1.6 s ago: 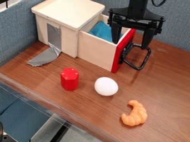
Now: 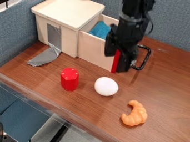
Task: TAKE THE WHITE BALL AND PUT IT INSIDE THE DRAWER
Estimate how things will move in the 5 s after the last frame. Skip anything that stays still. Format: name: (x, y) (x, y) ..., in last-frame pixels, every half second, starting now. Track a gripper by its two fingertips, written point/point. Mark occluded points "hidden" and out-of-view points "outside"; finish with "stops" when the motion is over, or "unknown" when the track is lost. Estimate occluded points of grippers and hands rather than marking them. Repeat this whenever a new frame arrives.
white egg: (106, 86) (106, 86) (106, 86) (106, 86) (106, 87) (106, 88) (109, 82) (120, 58) (120, 28) (116, 21) (112, 27)
black robot gripper: (109, 55)/(122, 71) (106, 63)/(117, 79) (102, 71)/(112, 87) (100, 75)/(109, 92) (100, 78)/(108, 95) (99, 82)/(107, 98) (101, 77)/(111, 93) (110, 55)/(124, 68) (109, 29)/(127, 37) (105, 19)/(124, 25) (99, 18)/(119, 25)

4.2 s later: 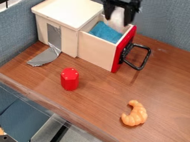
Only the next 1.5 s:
white egg: (119, 17) (114, 23) (110, 29) (106, 35)
black robot gripper: (108, 20)/(127, 25) (102, 19)/(122, 25) (97, 18)/(117, 25) (92, 17)/(112, 25)

